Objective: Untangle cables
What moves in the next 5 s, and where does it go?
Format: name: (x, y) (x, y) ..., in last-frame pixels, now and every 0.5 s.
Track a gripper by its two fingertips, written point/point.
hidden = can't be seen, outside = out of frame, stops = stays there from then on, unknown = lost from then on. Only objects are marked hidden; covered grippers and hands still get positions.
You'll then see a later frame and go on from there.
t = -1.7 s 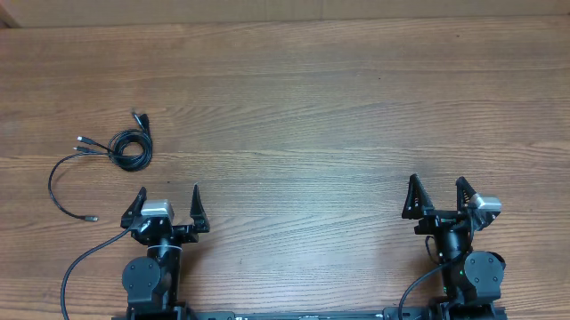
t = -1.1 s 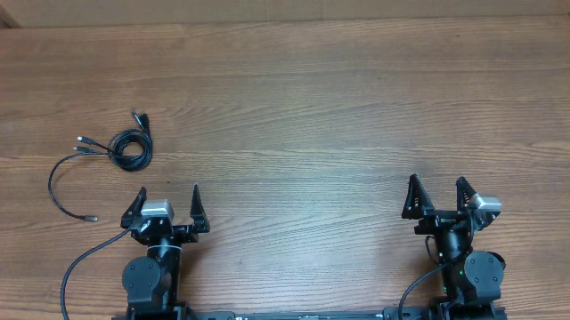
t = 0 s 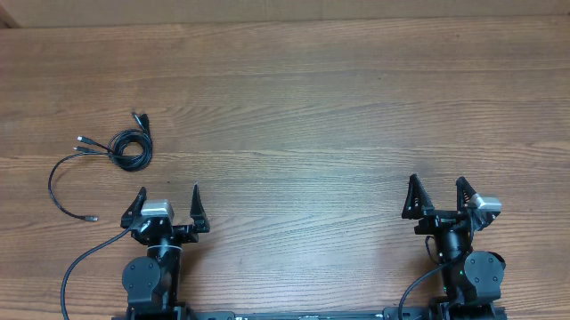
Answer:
robot's left gripper: (147, 190)/(194, 186) (147, 190)/(194, 186) (147, 190)/(194, 186) (147, 190)/(194, 186) (147, 190)/(194, 186) (147, 190)/(194, 186) (147, 190)/(194, 186) (144, 191)/(192, 186) (123, 161)/(179, 159) (136, 116)/(189, 116) (176, 136)/(211, 130)
robot's right gripper: (415, 178)/(457, 179) (415, 178)/(457, 179) (415, 178)/(457, 179) (415, 178)/(457, 179) (415, 178)/(457, 179) (423, 175)/(466, 180) (431, 173)/(474, 181) (418, 175)/(461, 176) (424, 154)/(473, 147) (393, 121)/(435, 122) (368, 129)/(403, 138)

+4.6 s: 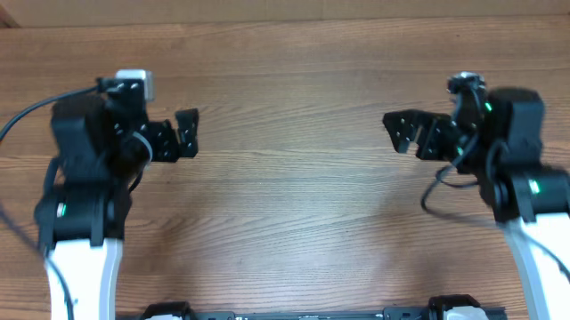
tangled black cables: (119, 155) (119, 155) (119, 155) (119, 155) (119, 155) (122, 155) (142, 155) (150, 155) (216, 91) (279, 100) (293, 109)
robot's left gripper: (146, 113)/(196, 112) (188, 137)/(204, 134) (179, 151)/(195, 146) (164, 141)/(189, 139) (137, 147)/(162, 145) (150, 156)/(158, 155) (175, 146)/(190, 145) (192, 144)/(192, 144) (225, 86)/(225, 86) (286, 100)/(286, 100) (296, 105)/(296, 105)
robot's right gripper: (385, 119)/(425, 123) (364, 131)/(398, 141) (368, 139)/(374, 140) (342, 142)/(361, 146) (338, 142)/(370, 155) (342, 150)/(367, 163) (341, 150)/(367, 162) (342, 150)/(365, 162) (339, 139)/(354, 148) (329, 128)/(335, 131) (329, 129)/(333, 127)

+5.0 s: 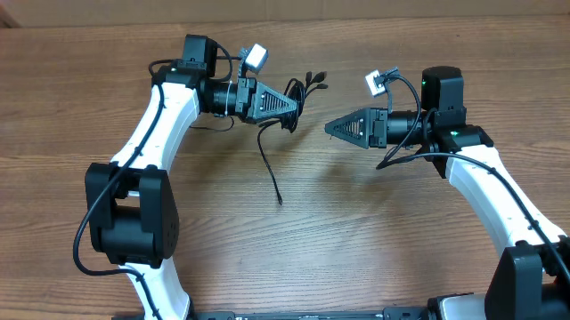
tangled black cables: (293, 109) (290, 117) (290, 120) (292, 118) (301, 120) (319, 125) (300, 136) (287, 146) (260, 146) (227, 132) (255, 136)
robot's left gripper: (296, 105)/(296, 105) (297, 106)/(297, 105) (301, 107)/(301, 107) (301, 107)/(301, 106) (307, 111)/(307, 111) (297, 122)/(298, 122) (262, 138)/(262, 138) (244, 140)/(244, 140) (183, 139)/(183, 139) (211, 142)/(211, 142) (232, 148)/(251, 146)
robot's right gripper: (329, 129)/(333, 127) (307, 132)/(313, 129) (297, 120)/(306, 119) (290, 120)/(298, 119) (306, 122)/(307, 122) (330, 119)/(330, 119) (325, 131)/(325, 131) (337, 154)/(337, 154) (373, 167)/(373, 167) (373, 165)/(375, 166) (351, 159)/(367, 168)

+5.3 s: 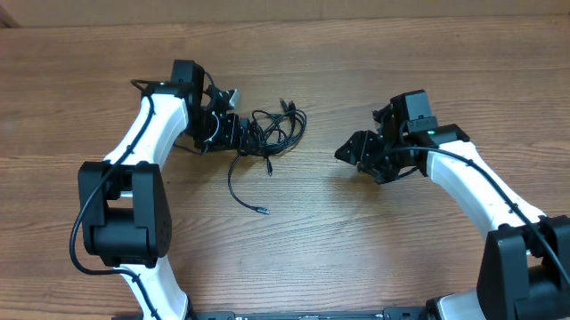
tangled black cables: (272, 139) (270, 138) (273, 139) (284, 142) (293, 141) (298, 134) (304, 134) (309, 135) (313, 138) (316, 145) (326, 152)
robot's left gripper: (234, 146)/(258, 143) (239, 136)/(271, 131) (254, 147)/(281, 145) (272, 147)/(272, 147) (284, 148)/(284, 148) (278, 134)/(278, 135) (293, 136)/(293, 136) (299, 137)/(299, 137) (306, 140)/(306, 140) (308, 146)/(309, 146) (309, 152)/(309, 152)
robot's right gripper: (338, 156)/(356, 165) (329, 155)/(350, 166) (325, 156)/(347, 169) (316, 144)/(339, 158) (319, 153)/(341, 166) (305, 146)/(322, 155) (317, 141)/(332, 152) (321, 141)/(335, 151) (333, 144)/(338, 148) (343, 158)/(343, 158) (360, 167)/(361, 168)

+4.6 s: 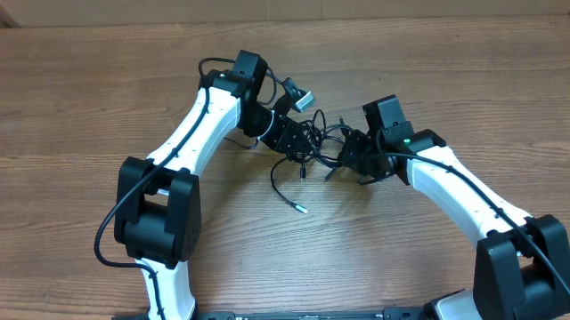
tangled black cables: (316, 147) (329, 154) (314, 150) (322, 144) (321, 144) (321, 145) (320, 145) (319, 146) (317, 147) (315, 145) (313, 144)
robot's left gripper: (308, 147)/(308, 147) (310, 153)/(310, 153) (301, 146)/(301, 146) (310, 140)/(310, 140) (314, 140)/(315, 140) (316, 140)/(316, 140) (322, 140)/(322, 140) (321, 141)/(321, 141) (309, 143)/(309, 143) (309, 140)/(309, 140) (310, 138)/(310, 138)
robot's right gripper: (346, 160)/(346, 160) (363, 167)/(363, 167) (356, 156)/(363, 162) (339, 147)/(344, 154) (320, 143)/(325, 150) (322, 141)/(327, 150) (324, 138)/(329, 150) (323, 147)/(323, 147) (331, 142)/(331, 142) (319, 156)/(326, 167) (316, 145)/(322, 158)

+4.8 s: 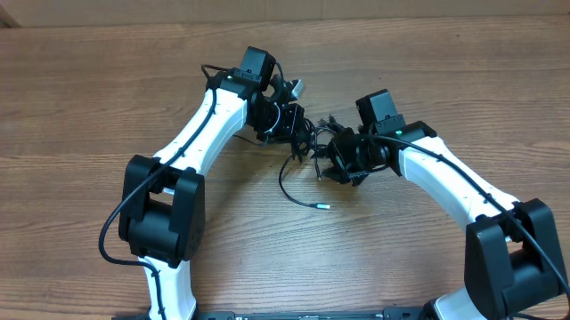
tangled black cables: (313, 144) (313, 144) (314, 144) (314, 143) (314, 143) (308, 146) (308, 151) (308, 156) (306, 159) stops
robot's left gripper: (309, 138)/(310, 138) (310, 138)/(310, 138) (311, 138)/(312, 138) (314, 139)/(314, 139) (314, 143)/(314, 143) (297, 151)/(298, 151) (299, 151)/(299, 151) (291, 149)/(291, 150) (290, 149)/(290, 149) (262, 145)/(299, 151) (254, 112)/(288, 117)
robot's right gripper: (316, 158)/(323, 170) (317, 144)/(322, 156) (314, 147)/(318, 159) (320, 143)/(324, 153) (326, 150)/(326, 151) (327, 145)/(327, 146) (347, 143)/(347, 143) (386, 155)/(386, 155) (388, 153)/(395, 164) (385, 146)/(400, 172) (384, 144)/(407, 177)

